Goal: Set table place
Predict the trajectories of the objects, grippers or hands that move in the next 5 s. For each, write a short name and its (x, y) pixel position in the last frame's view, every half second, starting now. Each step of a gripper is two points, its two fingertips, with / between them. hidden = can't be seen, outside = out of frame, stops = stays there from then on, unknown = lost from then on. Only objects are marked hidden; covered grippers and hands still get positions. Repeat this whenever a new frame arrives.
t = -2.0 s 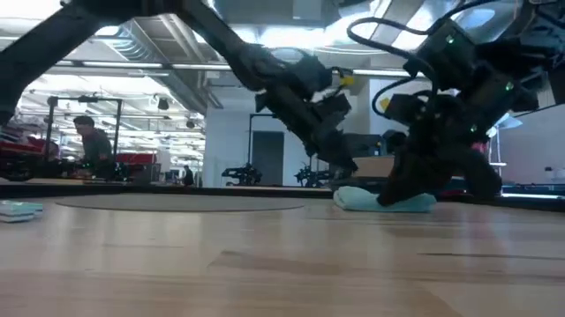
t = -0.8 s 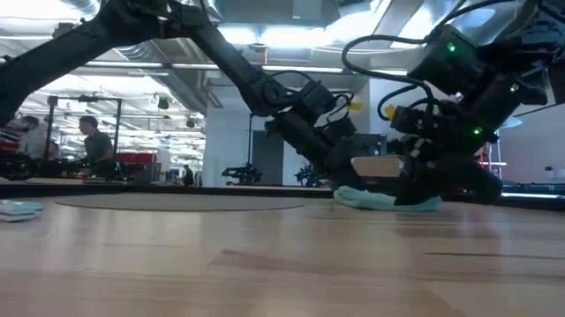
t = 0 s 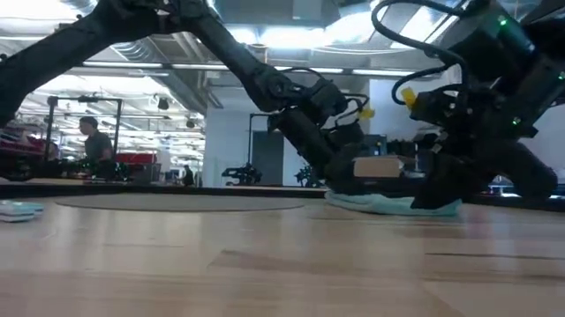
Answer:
left gripper: (363, 194)/(355, 195) (353, 195)/(346, 195) (359, 198)/(352, 197) (364, 201)/(356, 198) (362, 194)/(354, 193) (362, 183)/(355, 184) (386, 171)/(380, 172) (410, 159)/(404, 161) (411, 161)/(390, 163) (391, 173)/(345, 173) (393, 181)/(346, 179)
right gripper: (411, 207)/(421, 209) (382, 174)/(389, 178) (372, 190)/(380, 194) (367, 205)/(376, 209) (360, 195)/(367, 199) (355, 179)/(362, 184) (376, 173)/(383, 178) (397, 167)/(404, 171) (419, 173)/(426, 177) (439, 182)/(447, 187) (440, 186)/(449, 191)

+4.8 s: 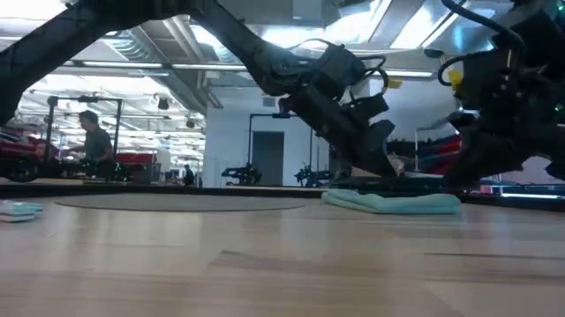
left gripper: (395, 178)/(346, 177) (390, 186)/(345, 182) (385, 194)/(345, 187) (385, 181)/(342, 183) (377, 163)/(342, 168) (347, 181)/(337, 180) (297, 180)/(292, 178) (242, 173)/(237, 171) (252, 177)/(247, 175) (265, 175)/(260, 175) (290, 154)/(285, 155)
right gripper: (441, 182)/(448, 188) (440, 191)/(451, 196) (440, 199)/(453, 204) (440, 204)/(455, 210) (426, 196)/(437, 200) (419, 182)/(428, 187) (418, 174)/(426, 179) (418, 167)/(426, 173) (403, 181)/(410, 186) (388, 187)/(395, 191) (375, 156)/(382, 161)

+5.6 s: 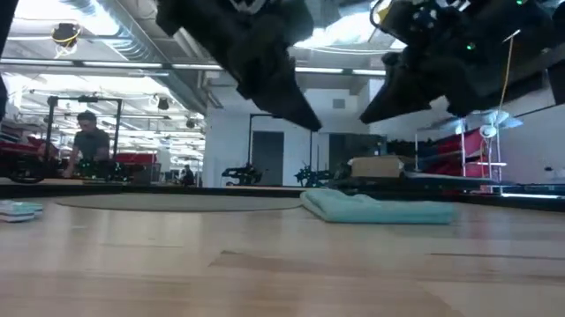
folded teal cloth napkin: (377, 208) (380, 210) (383, 212) (359, 216) (184, 229) (64, 226) (60, 214) stops
round gray placemat: (180, 203) (180, 203) (180, 203) (180, 203) (180, 203) (180, 203) (180, 203) (180, 203) (180, 203) (187, 203) (222, 205)
left gripper: (320, 129)/(315, 130) (335, 167)/(320, 168) (349, 205)/(326, 205) (303, 217)/(283, 218) (113, 229)/(72, 232) outside outside (95, 115)/(85, 118) (144, 88)/(133, 93) (152, 85)/(142, 91) (145, 91)/(135, 96)
right gripper: (359, 119)/(365, 124) (358, 116)/(364, 121) (358, 114)/(362, 119) (358, 115)/(363, 119) (358, 116)/(364, 120) (358, 117)/(364, 122) (337, 125)/(343, 130) (307, 157)/(313, 162) (296, 192)/(302, 196) (291, 202)/(296, 204) (335, 206)/(343, 208)

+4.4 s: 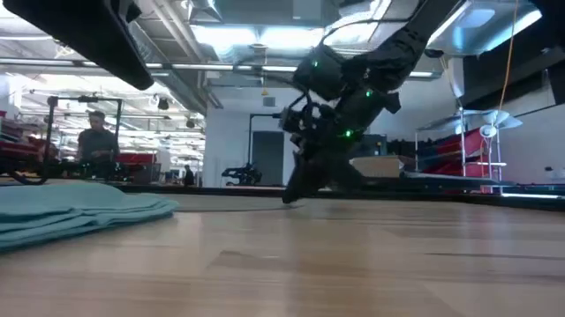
round gray placemat: (180, 203) (214, 204) (256, 208) (311, 215) stops
left gripper: (154, 84)/(143, 89) (147, 92)/(136, 97) (139, 86)/(129, 92) (136, 92)/(125, 98) (141, 91)/(131, 97) stops
right gripper: (282, 201)/(288, 203) (323, 205)/(331, 207) (381, 211)/(392, 212) (444, 211)/(456, 211) (563, 207)/(563, 207) outside outside outside outside outside (373, 50)/(385, 55)

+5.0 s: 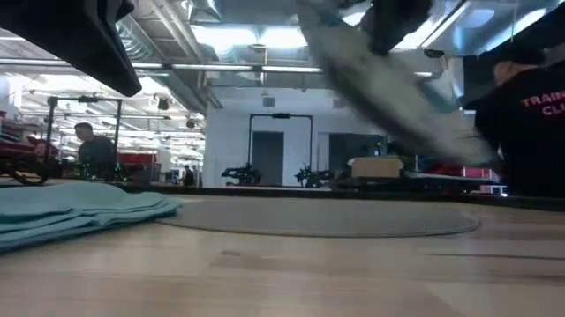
patterned ceramic plate: (393, 90) (275, 144) (275, 173) (283, 193) (281, 197) (281, 197) (280, 197) (274, 197) (269, 198) stops
left gripper: (141, 91)/(131, 97) (144, 87)/(133, 94) (144, 87)/(133, 94) (143, 87)/(132, 94) (143, 88)/(132, 95) (151, 123)/(142, 127) (153, 185)/(143, 185) (171, 193)/(163, 192) (174, 193)/(166, 192) (181, 165)/(176, 166) (181, 139)/(175, 142)
right gripper: (373, 50)/(385, 55) (291, 107)/(320, 114) (289, 144)/(320, 147) (292, 158)/(307, 151) (303, 165)/(310, 162) (355, 192)/(364, 192) (370, 198)/(379, 198) (361, 195)/(370, 195) (360, 195)/(369, 195) (374, 158)/(381, 158) (511, 187)/(513, 187)

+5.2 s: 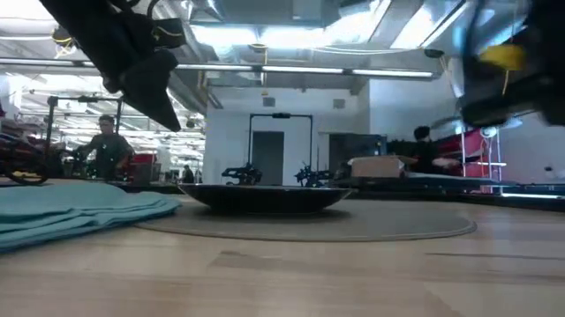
round gray placemat: (305, 218) (305, 218) (305, 218) (305, 218) (305, 218) (305, 218) (305, 218) (305, 218) (305, 218) (294, 218) (280, 217)
patterned ceramic plate: (267, 198) (267, 198) (267, 198) (267, 198) (267, 198) (267, 198) (267, 198) (267, 198) (267, 198) (257, 198) (246, 197)
knife with white and teal handle: hidden hidden hidden hidden hidden (490, 216) (491, 216) (491, 217) (482, 216) (460, 214) (436, 212)
right gripper: (563, 198)/(563, 198) outside outside outside outside (487, 205)/(494, 205) (508, 200)/(515, 200) (523, 217)/(538, 218) (499, 220)/(513, 221) (480, 216)/(492, 217) (463, 212)/(476, 212)

